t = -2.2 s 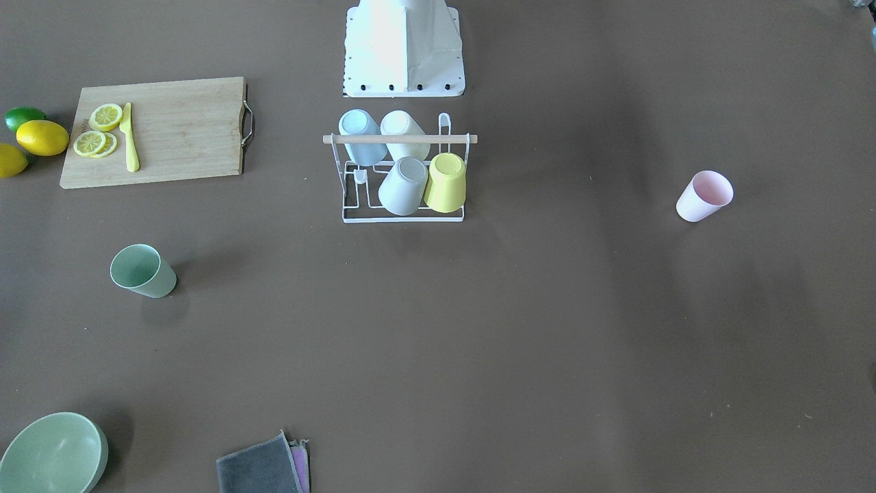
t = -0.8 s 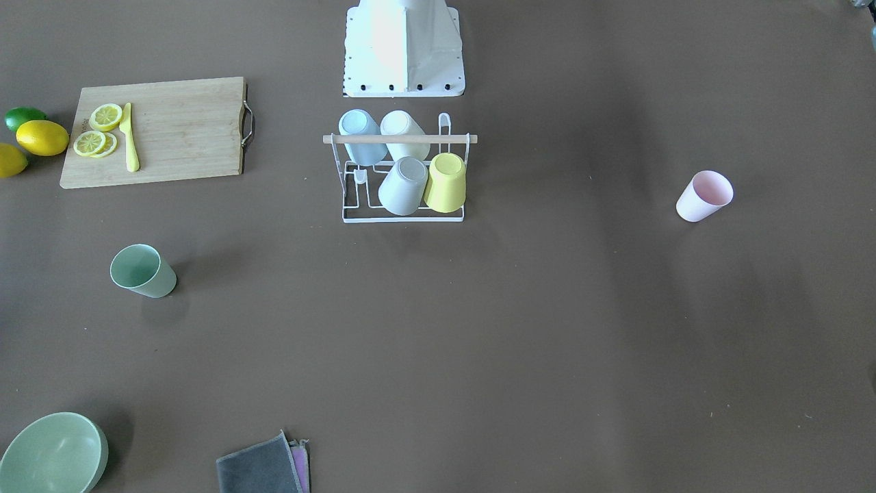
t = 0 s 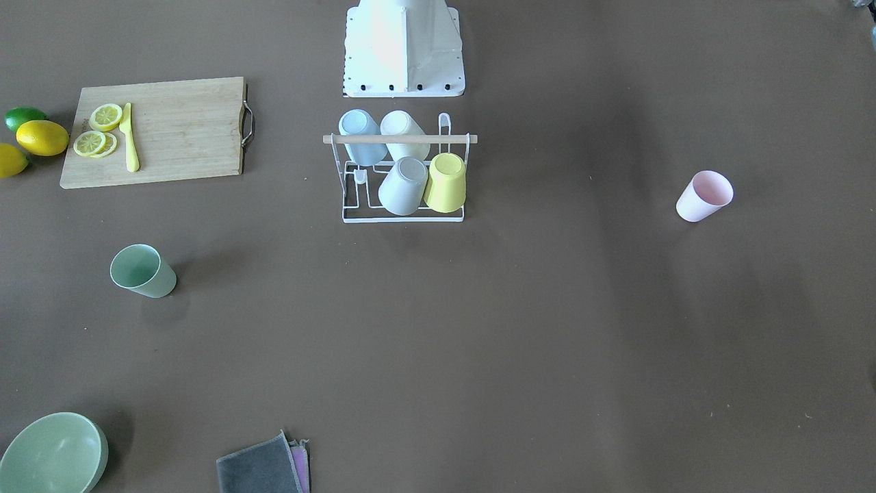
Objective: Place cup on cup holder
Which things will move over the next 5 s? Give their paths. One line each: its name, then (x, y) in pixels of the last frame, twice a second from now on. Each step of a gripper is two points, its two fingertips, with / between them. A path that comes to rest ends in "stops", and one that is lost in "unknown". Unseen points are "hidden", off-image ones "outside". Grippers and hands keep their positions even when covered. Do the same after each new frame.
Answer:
robot's left gripper: outside outside outside outside outside outside outside outside outside/(870, 203) outside/(814, 214) (832, 220)/(773, 216)
robot's right gripper: outside outside (32, 179)/outside (92, 185)/(27, 210) (129, 189)/(69, 218) (133, 189)/(74, 218) (143, 188)/(86, 218) (170, 198)/(120, 231) (178, 221)/(139, 263) (170, 233)/(141, 278) (165, 243)/(140, 289)

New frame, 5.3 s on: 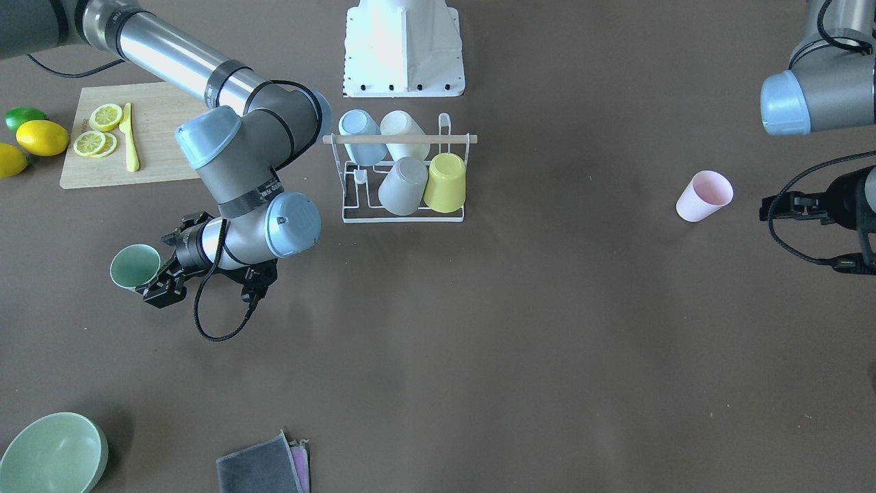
mint green cup: (142, 271) (142, 271) (142, 271) (140, 271) (133, 270) (126, 269) (119, 269) (115, 270) (108, 273) (100, 277) (94, 272)
robot's left gripper: (811, 219)/(755, 215) (746, 224)/(695, 214) (731, 234)/(683, 220) (716, 227)/(671, 213) (710, 222)/(666, 207) (707, 216)/(664, 201) (715, 216)/(672, 200) stops
robot's right gripper: (168, 243)/(146, 289) (169, 250)/(153, 297) (167, 251)/(153, 298) (162, 252)/(149, 299) (154, 253)/(141, 299) (141, 251)/(126, 297) (131, 252)/(116, 297) (126, 259)/(115, 292) (121, 264)/(108, 298) (114, 266)/(97, 301) (100, 262)/(80, 298)

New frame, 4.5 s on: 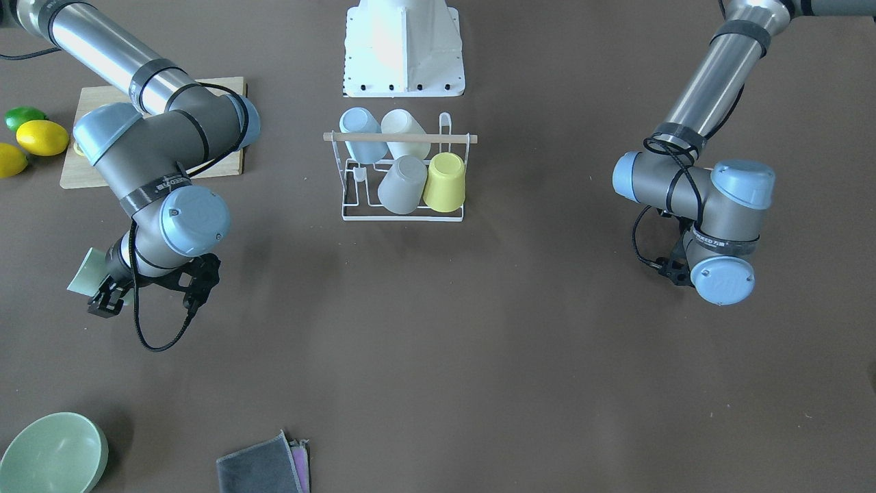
mint green cup: (100, 277) (94, 272) (92, 267) (96, 259) (110, 253) (136, 250) (174, 234) (215, 214) (256, 190) (298, 165) (335, 146)
pink cup: hidden hidden hidden hidden hidden (761, 186) (778, 175) (791, 170) (775, 200) (760, 230) (734, 249)
robot's left gripper: (714, 211)/(672, 195) (712, 210)/(670, 194) (711, 209)/(672, 194) (706, 205)/(677, 194) (718, 205)/(688, 193) (765, 202)/(730, 190) (803, 188)/(764, 176) (799, 185)/(759, 171) (796, 217)/(754, 203) (792, 265)/(749, 249) (743, 277)/(699, 261)
robot's right gripper: (115, 266)/(98, 301) (100, 263)/(80, 298) (110, 252)/(94, 288) (114, 241)/(103, 279) (119, 249)/(110, 285) (152, 240)/(143, 276) (197, 223)/(185, 259) (239, 209)/(221, 245) (283, 177)/(260, 215) (328, 163)/(304, 202) (369, 134)/(347, 173)

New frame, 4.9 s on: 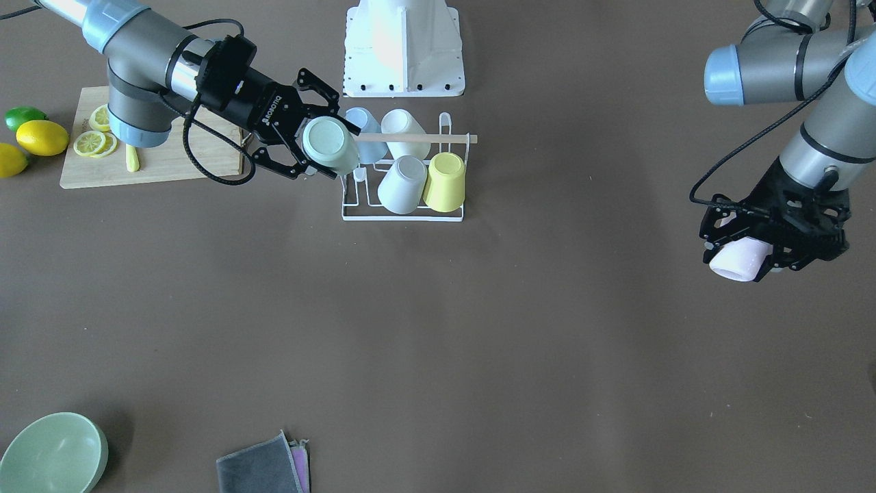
mint green cup: (331, 145) (349, 147) (358, 153) (361, 161) (364, 169) (363, 168) (362, 169) (361, 176) (360, 184) stops
pink cup: (747, 255) (681, 228) (617, 192) (554, 153) (491, 113) (459, 92) (437, 79) (434, 84) (430, 90) (433, 95) (436, 100)
robot's left gripper: (756, 278)/(711, 261) (689, 265)/(648, 243) (624, 233)/(587, 200) (545, 195)/(512, 158) (489, 137)/(463, 100) (455, 111)/(432, 80) (428, 92)/(406, 65) (421, 102)/(401, 76) (422, 105)/(401, 79) (429, 110)/(407, 85) (432, 114)/(409, 90)
robot's right gripper: (360, 137)/(339, 177) (384, 136)/(363, 172) (387, 157)/(365, 191) (395, 166)/(373, 200) (392, 165)/(370, 199) (391, 163)/(370, 197) (391, 161)/(369, 194) (393, 159)/(370, 193) (394, 151)/(364, 196) (395, 151)/(366, 195) (391, 144)/(358, 191)

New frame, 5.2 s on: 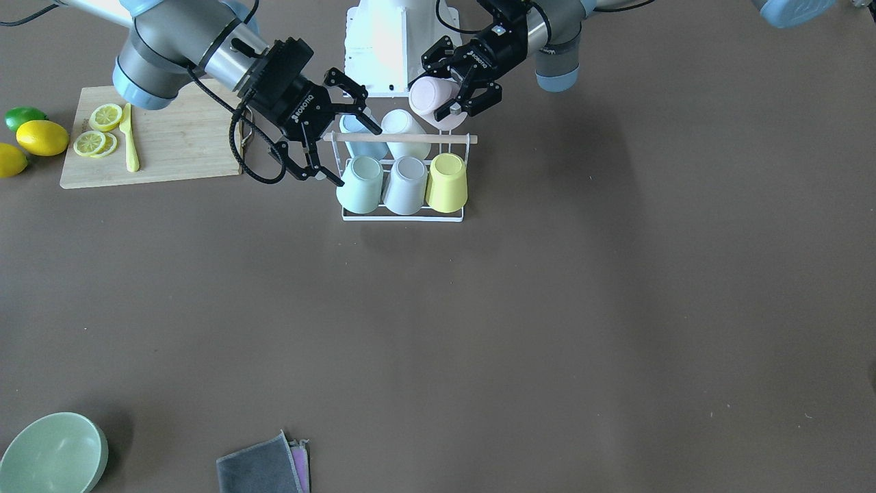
pink cup: (437, 103) (437, 109) (438, 115) (440, 119) (441, 124) stops
robot's left gripper: (432, 116)/(409, 92) (432, 124)/(410, 101) (434, 130)/(411, 107) (436, 132)/(415, 110) (445, 130)/(413, 98) (442, 127)/(408, 95) (443, 143)/(404, 111) (498, 208)/(450, 173) (562, 260)/(513, 229) (637, 280)/(586, 252) (708, 270)/(651, 251)
robot's right gripper: (379, 137)/(344, 185) (296, 155)/(256, 201) (99, 210)/(40, 239) outside outside outside outside stops

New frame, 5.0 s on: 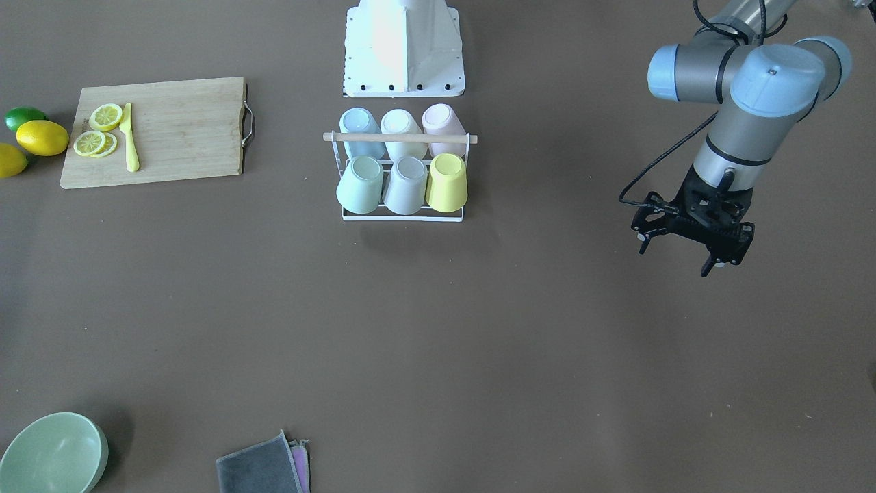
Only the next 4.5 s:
robot's left gripper: (711, 268)/(654, 250) (773, 260)/(713, 250) (860, 243)/(803, 239) outside/(859, 190) outside outside outside outside outside outside

